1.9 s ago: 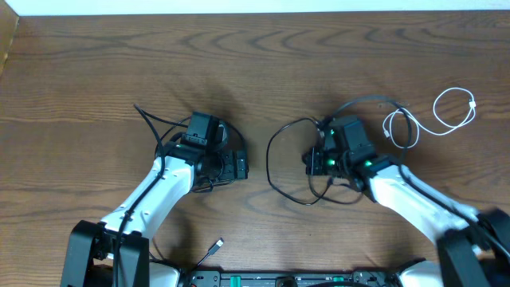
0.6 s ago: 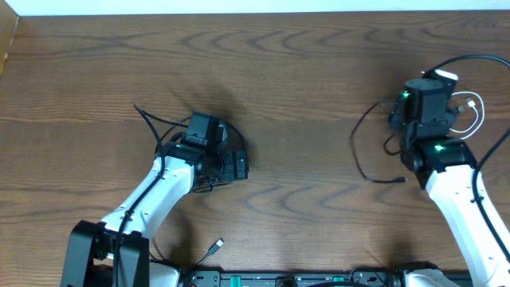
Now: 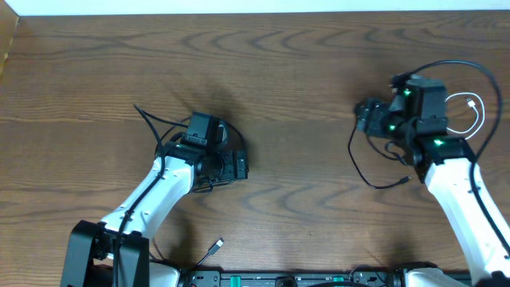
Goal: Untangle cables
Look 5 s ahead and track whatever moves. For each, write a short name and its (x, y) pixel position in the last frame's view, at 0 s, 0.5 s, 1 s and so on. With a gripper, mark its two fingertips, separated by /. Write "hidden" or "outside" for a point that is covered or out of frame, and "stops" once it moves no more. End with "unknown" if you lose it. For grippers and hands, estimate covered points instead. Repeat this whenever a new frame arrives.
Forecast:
robot's left gripper: (214, 173)/(247, 169) (214, 173)/(247, 169) (214, 173)/(247, 169) (214, 173)/(247, 169) (214, 173)/(247, 169) (214, 173)/(247, 169) (214, 173)/(247, 169) (211, 175)/(245, 171) (173, 155)/(213, 150) (153, 169)/(193, 161) (161, 172)/(199, 164)
robot's right gripper: (355, 108)/(383, 114) (302, 142)/(334, 144) (286, 157)/(317, 157) (286, 157)/(316, 157) (286, 157)/(316, 157) (286, 157)/(316, 157) (276, 144)/(304, 149) (269, 153)/(296, 161) (241, 168)/(270, 165) (229, 173)/(246, 167) (243, 168)/(243, 168)

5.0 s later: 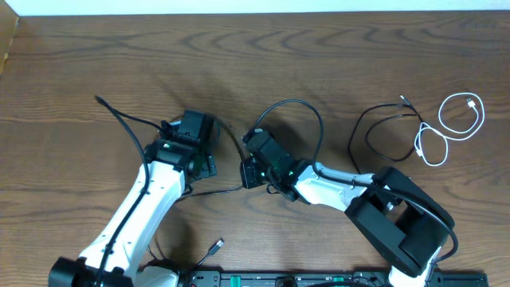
long black USB cable: (201, 188) (222, 177) (233, 171) (238, 171) (239, 170) (241, 165) (245, 144) (242, 143) (239, 146) (235, 149) (232, 152)
robot's left gripper: (161, 172)/(199, 164) (162, 172)/(200, 164) (162, 172)/(200, 164) (180, 197)/(218, 190) (194, 198)/(207, 195) (189, 215)/(196, 213) (200, 144)/(201, 143) (192, 132)/(213, 125) (195, 172)/(217, 165) (201, 183)/(224, 176) (201, 183)/(225, 177)
robot's right gripper: (243, 168)/(243, 168) (282, 154)/(282, 154) (296, 160)/(296, 160) (305, 161)/(305, 161) (307, 160)/(307, 160) (307, 160)/(307, 160) (307, 160)/(307, 160) (307, 160)/(307, 160) (293, 161)/(317, 161) (288, 152)/(311, 153) (284, 151)/(293, 153)

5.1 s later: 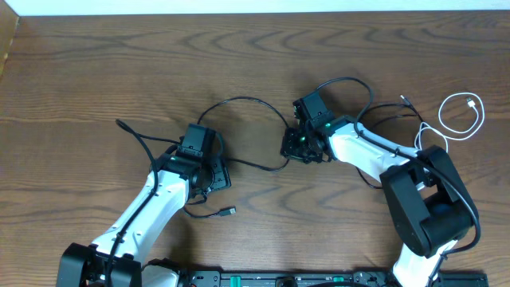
long black USB cable: (231, 153) (232, 155) (233, 158) (323, 137) (392, 122) (382, 122) (381, 117) (379, 111) (378, 107) stops
robot's left gripper: (201, 184)/(225, 177) (201, 184)/(225, 177) (197, 185)/(222, 179) (197, 185)/(222, 180) (197, 185)/(222, 180) (197, 185)/(222, 180) (197, 185)/(222, 180) (197, 185)/(222, 180) (197, 182)/(222, 176) (208, 179)/(210, 178) (193, 181)/(227, 170)
robot's right gripper: (283, 153)/(288, 155) (276, 159)/(276, 159) (290, 147)/(290, 147) (382, 88)/(382, 88) (428, 105)/(428, 105) (395, 105)/(395, 105) (367, 110)/(396, 113) (343, 122)/(377, 126) (364, 109)/(402, 116) (362, 131)/(362, 131) (340, 135)/(376, 139)

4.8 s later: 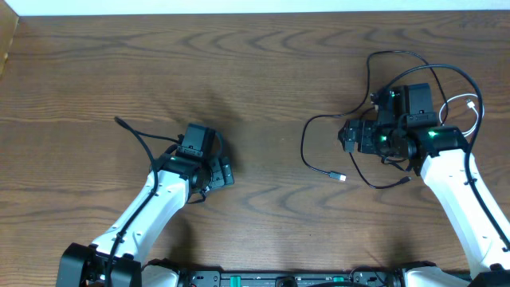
robot's right gripper: (340, 134)/(376, 138) (340, 135)/(376, 139) (340, 135)/(376, 139) (342, 141)/(378, 144) (359, 175)/(399, 171) (362, 216)/(401, 214) (363, 219)/(402, 216) (367, 213)/(407, 206) (375, 164)/(419, 147) (358, 166)/(396, 155) (355, 169)/(392, 159)

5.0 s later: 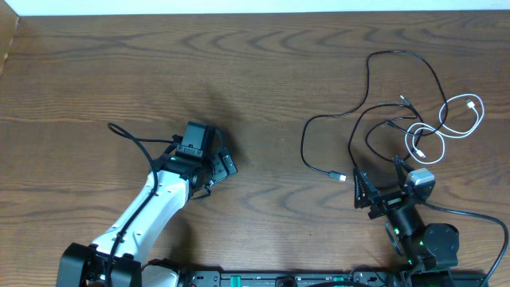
robot's left gripper: (196, 180)/(229, 164) (196, 180)/(229, 164) (196, 180)/(229, 164) (196, 180)/(229, 164) (196, 180)/(229, 164) (196, 180)/(229, 164) (196, 180)/(229, 164) (196, 180)/(229, 164) (193, 162)/(226, 146) (189, 156)/(222, 141) (186, 167)/(220, 152)
robot's right gripper: (355, 169)/(392, 159) (354, 169)/(390, 160) (357, 170)/(399, 156) stops

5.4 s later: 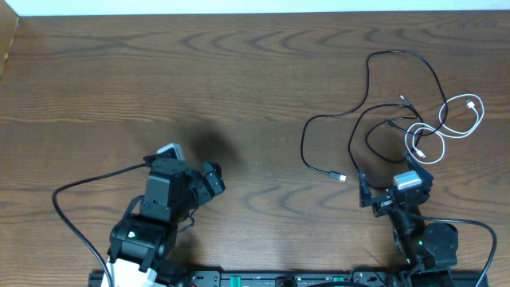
robot's left gripper: (185, 183)/(218, 168) (184, 203)/(217, 188) (185, 216)/(216, 203) (186, 218)/(216, 205) (190, 175)/(218, 168) (181, 154)/(208, 158) (187, 166)/(214, 164) (187, 166)/(214, 164) (178, 164)/(212, 164) stops

